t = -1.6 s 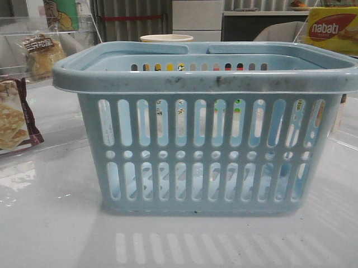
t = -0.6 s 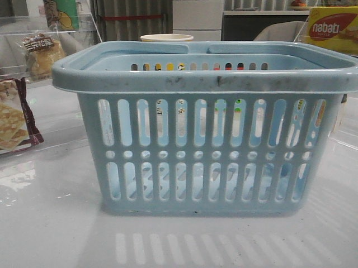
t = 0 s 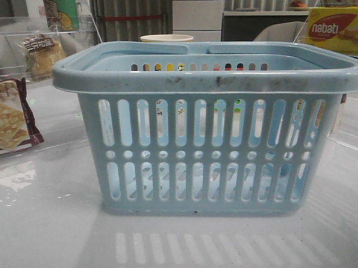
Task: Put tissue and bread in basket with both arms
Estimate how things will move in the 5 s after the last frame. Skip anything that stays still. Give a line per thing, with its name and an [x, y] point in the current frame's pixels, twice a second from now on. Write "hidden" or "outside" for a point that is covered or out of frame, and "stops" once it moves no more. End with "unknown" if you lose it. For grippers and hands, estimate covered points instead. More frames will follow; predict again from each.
black tissue pack: hidden hidden hidden hidden hidden hidden hidden [234, 102] [252, 169] [249, 176] [244, 176]

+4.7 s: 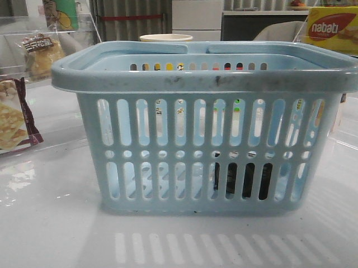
black tissue pack: [244, 176] [244, 176] [244, 176] [244, 176] [244, 176] [250, 180] [256, 182] stops
bread in clear wrapper: [43, 56] [42, 51] [42, 46] [41, 41] hidden [177, 152] [179, 155] stops

